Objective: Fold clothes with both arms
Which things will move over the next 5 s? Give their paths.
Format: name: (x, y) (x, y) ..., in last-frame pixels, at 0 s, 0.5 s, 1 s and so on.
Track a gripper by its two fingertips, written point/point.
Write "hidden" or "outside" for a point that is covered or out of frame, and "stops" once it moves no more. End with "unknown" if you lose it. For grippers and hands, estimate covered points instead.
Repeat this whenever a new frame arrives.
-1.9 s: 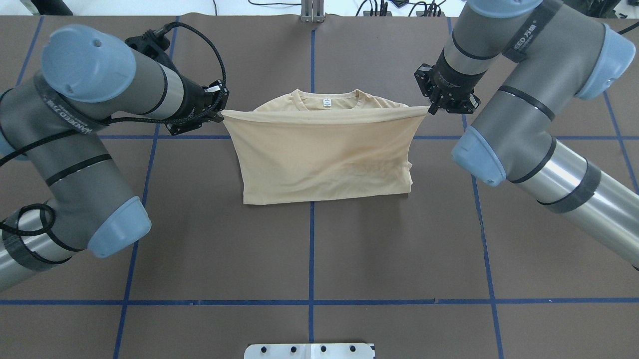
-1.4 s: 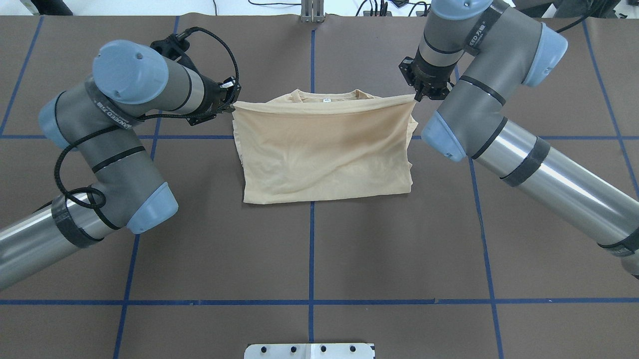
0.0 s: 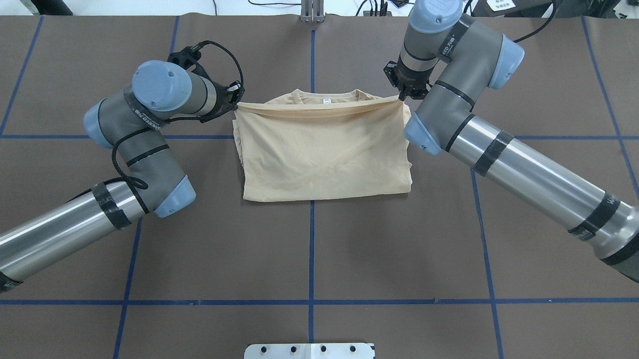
cream T-shirt: (324, 148) (324, 148) (324, 148) (324, 148) (324, 148) (324, 148) (324, 148) (324, 148) (339, 161) (364, 209) (379, 249)
robot's left gripper: (234, 107)/(234, 107) (235, 107)/(236, 107) (231, 109)/(242, 101) (229, 92)/(239, 83) (223, 90)/(234, 81) (222, 90)/(232, 81) (222, 89)/(232, 81) (220, 90)/(230, 82) (220, 91)/(230, 83) (230, 85)/(240, 77) (232, 100)/(243, 89)
robot's right gripper: (403, 98)/(403, 98) (398, 99)/(399, 99) (383, 90)/(397, 99) (392, 105)/(412, 121) (404, 131)/(425, 151) (402, 158)/(420, 180) (394, 177)/(411, 198) (400, 185)/(402, 189) (417, 193)/(418, 194) (416, 284)/(417, 285) (404, 340)/(416, 349)

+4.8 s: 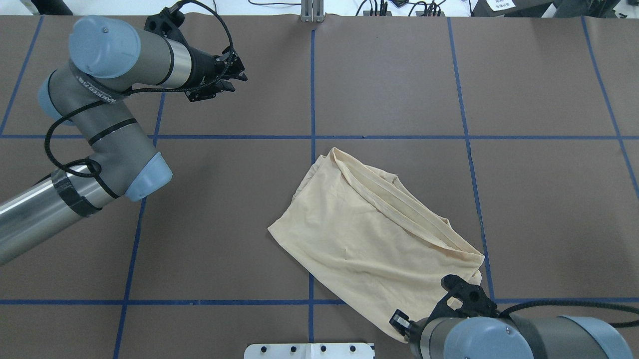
cream T-shirt: (379, 249) (379, 249) (379, 249) (379, 249) (379, 249) (379, 249) (377, 247) (354, 231) (310, 200) (299, 186) (299, 185)
robot's left gripper: (233, 88)/(244, 79) (233, 139)/(247, 124) (256, 202)/(271, 186) (262, 231)/(279, 217) (265, 237)/(280, 225) (268, 235)/(279, 226) (274, 224)/(275, 224) (257, 186)/(257, 185) (246, 118)/(246, 118) (243, 93)/(254, 88) (221, 105)/(241, 96)
robot's right gripper: (411, 333)/(413, 334) (395, 296)/(421, 319) (405, 194)/(435, 231) (403, 161)/(433, 195) (404, 156)/(434, 190) (405, 156)/(434, 190) (405, 158)/(435, 191) (406, 159)/(435, 192) (403, 157)/(433, 189) (378, 155)/(408, 186) (347, 178)/(378, 205)

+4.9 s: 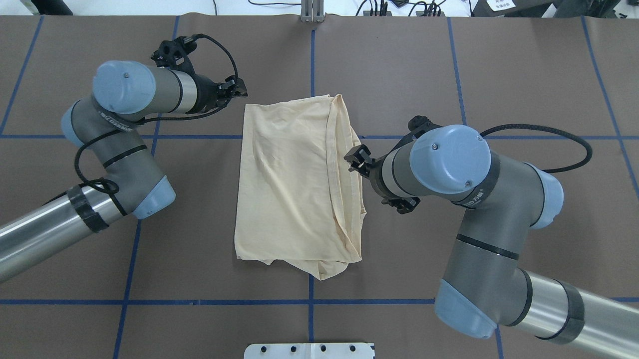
robot's left gripper: (226, 103)/(245, 94) (203, 111)/(224, 102) (194, 114)/(215, 105) stops
robot's right gripper: (352, 171)/(383, 199) (329, 223)/(363, 233) (328, 240)/(352, 262) (335, 237)/(350, 266) (338, 239)/(350, 266) (338, 240)/(350, 266) (339, 240)/(352, 267) (340, 241)/(352, 268) (341, 246)/(350, 266) (343, 248)/(344, 248) (342, 244)/(343, 245)

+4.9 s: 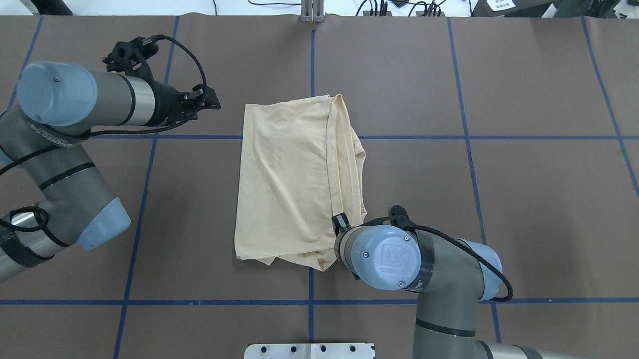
cream T-shirt: (299, 183) (299, 185) (299, 186) (299, 186) (299, 186) (299, 186) (299, 189) (295, 205) (294, 196) (294, 189) (291, 181)
robot's left gripper: (197, 114)/(218, 105) (206, 148)/(225, 133) (226, 211)/(242, 190) (234, 245)/(249, 225) (234, 263)/(250, 243) (241, 264)/(251, 252) (246, 256)/(247, 256) (244, 261)/(245, 260) (245, 240)/(246, 239) (237, 194)/(237, 193) (236, 157)/(237, 156)
robot's right gripper: (342, 243)/(342, 244) (345, 251)/(345, 252) (345, 260)/(346, 261) (345, 261)/(345, 262) (345, 261)/(345, 262) (344, 261)/(344, 262) (345, 259)/(346, 260) (360, 256)/(361, 257) (358, 217)/(359, 218) (343, 173)/(344, 174) (333, 146)/(334, 146)

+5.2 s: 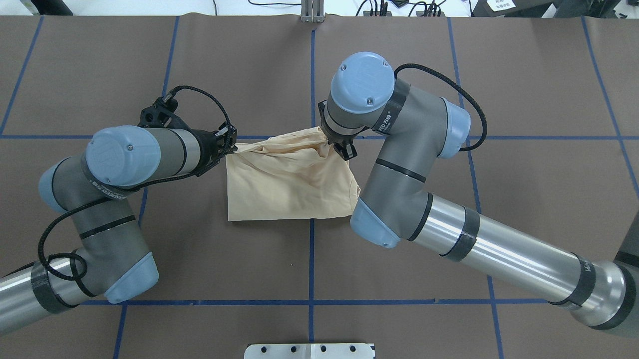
cream T-shirt: (290, 178) (284, 169) (288, 163) stops
robot's left gripper: (233, 148)/(234, 148) (229, 130)/(231, 127) (218, 90)/(229, 78) (203, 81)/(216, 70) (135, 100)/(167, 91) (3, 107)/(37, 117) outside outside outside stops
robot's right gripper: (331, 140)/(332, 141) (327, 126)/(327, 127) (323, 81)/(333, 95) (355, 62)/(379, 88) (427, 72)/(461, 88) (540, 84)/(579, 87) outside outside outside outside outside

